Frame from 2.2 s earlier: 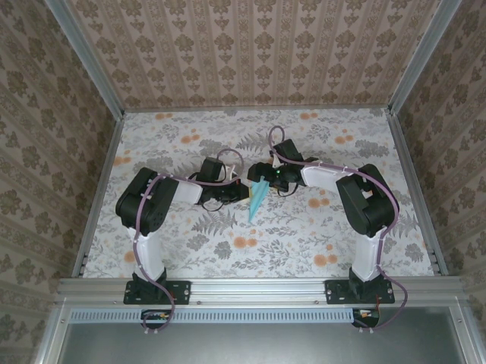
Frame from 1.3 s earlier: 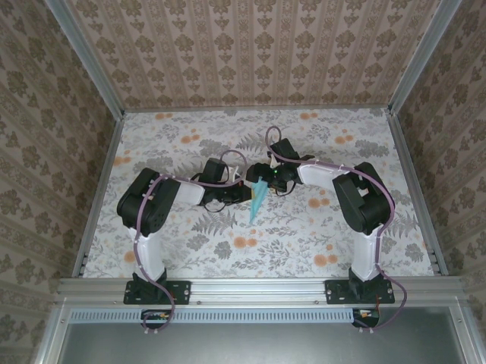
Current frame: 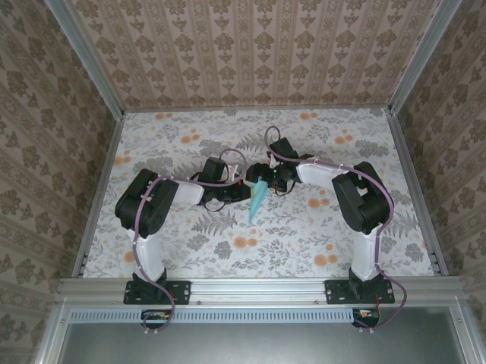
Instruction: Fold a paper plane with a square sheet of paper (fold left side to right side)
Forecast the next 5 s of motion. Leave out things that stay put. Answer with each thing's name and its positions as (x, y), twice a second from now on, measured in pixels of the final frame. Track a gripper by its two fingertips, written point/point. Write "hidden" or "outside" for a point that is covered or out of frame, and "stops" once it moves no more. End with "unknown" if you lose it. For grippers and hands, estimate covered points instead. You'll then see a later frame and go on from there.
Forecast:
robot's left gripper: (252, 195)/(252, 195) (252, 196)/(252, 196) (252, 196)/(252, 196) (252, 196)/(252, 196) (252, 196)/(252, 196) (252, 196)/(252, 196) (252, 196)/(252, 196) (250, 195)/(252, 194) (256, 198)/(259, 198) (257, 209)/(260, 208) (255, 212)/(258, 212)
robot's right gripper: (249, 180)/(268, 187) (248, 180)/(268, 187) (251, 172)/(270, 179) (253, 176)/(260, 179) (260, 183)/(260, 183) (261, 186)/(262, 187) (264, 191)/(264, 191) stops

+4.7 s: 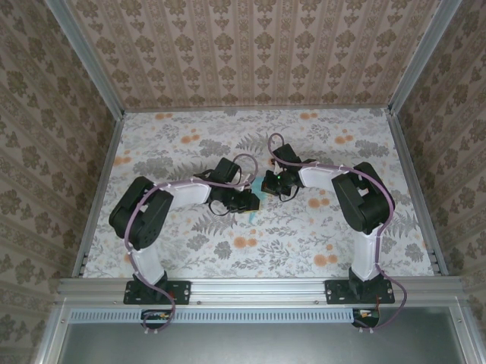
robot's right gripper: (264, 191)/(264, 191) (264, 191)/(264, 191) (264, 191)/(265, 191) (265, 190)/(265, 190) (257, 200)/(257, 200) (258, 202)/(259, 202) (261, 198)/(262, 198) (266, 191)/(266, 191) (271, 184)/(271, 184) (273, 181)/(273, 181) (281, 171)/(281, 171)

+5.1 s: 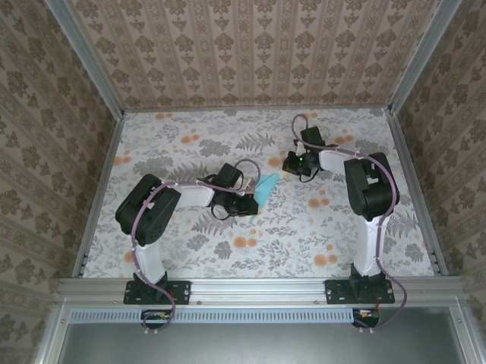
robot's left gripper: (256, 214)/(257, 214) (256, 214)/(257, 214) (256, 215)/(258, 214) (257, 213)/(259, 213) (256, 219)/(259, 218) (254, 220)/(257, 220) (254, 222)/(256, 221) (253, 222)/(256, 222) (254, 223)/(257, 223) (253, 227)/(256, 227) (253, 223)/(256, 223)
robot's right gripper: (284, 169)/(284, 169) (271, 180)/(272, 180) (263, 194)/(263, 194) stops

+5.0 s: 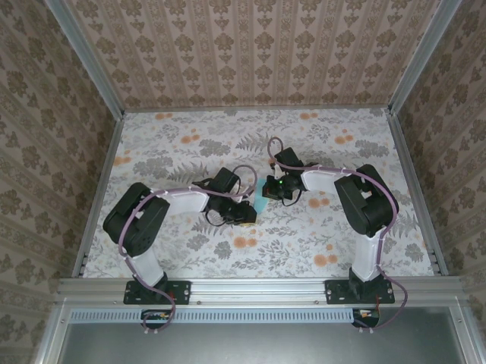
turquoise paper plane: (261, 196) (261, 196) (263, 195) (267, 192) (264, 193) (257, 195) (270, 202) (270, 202) (269, 203) (267, 203) (268, 196)
robot's left gripper: (253, 223)/(256, 223) (254, 226)/(257, 225) (254, 224)/(259, 223) (237, 192)/(246, 190) (231, 188)/(242, 186) (227, 183)/(238, 182) (225, 183)/(237, 181) (217, 180)/(233, 177) (213, 179)/(230, 176) (209, 179)/(226, 175) (204, 178)/(223, 174)
robot's right gripper: (265, 196)/(265, 196) (265, 196)/(265, 196) (268, 192)/(269, 192) (273, 179)/(289, 183) (268, 198)/(274, 200) (261, 192)/(261, 192) (281, 209)/(287, 211) (271, 203)/(284, 204) (264, 212)/(275, 212) (261, 214)/(271, 213) (265, 215)/(269, 215)

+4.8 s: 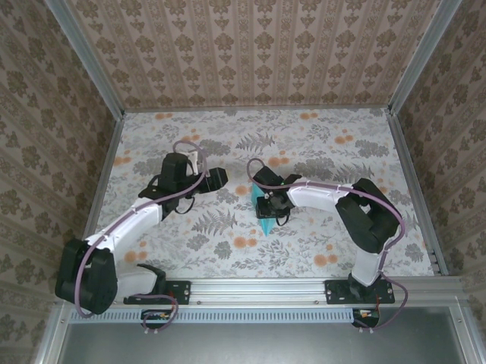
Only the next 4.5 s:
turquoise paper plane: (265, 204) (271, 184) (275, 172) (277, 169) (278, 166) stops
robot's left gripper: (207, 179)/(225, 175) (199, 178)/(220, 175) (194, 176)/(215, 175) (195, 180)/(216, 178) (193, 177)/(214, 175) (182, 172)/(203, 167) (149, 166)/(176, 161) (135, 178)/(164, 174) (146, 177)/(173, 177) (153, 175)/(179, 178)
robot's right gripper: (261, 215)/(270, 215) (271, 205)/(272, 205) (279, 173)/(280, 173) (277, 175)/(281, 174) (276, 174)/(282, 174) (280, 164)/(292, 164) (308, 166)/(337, 166) (342, 179)/(370, 185) (330, 170)/(357, 172) (326, 168)/(352, 169)

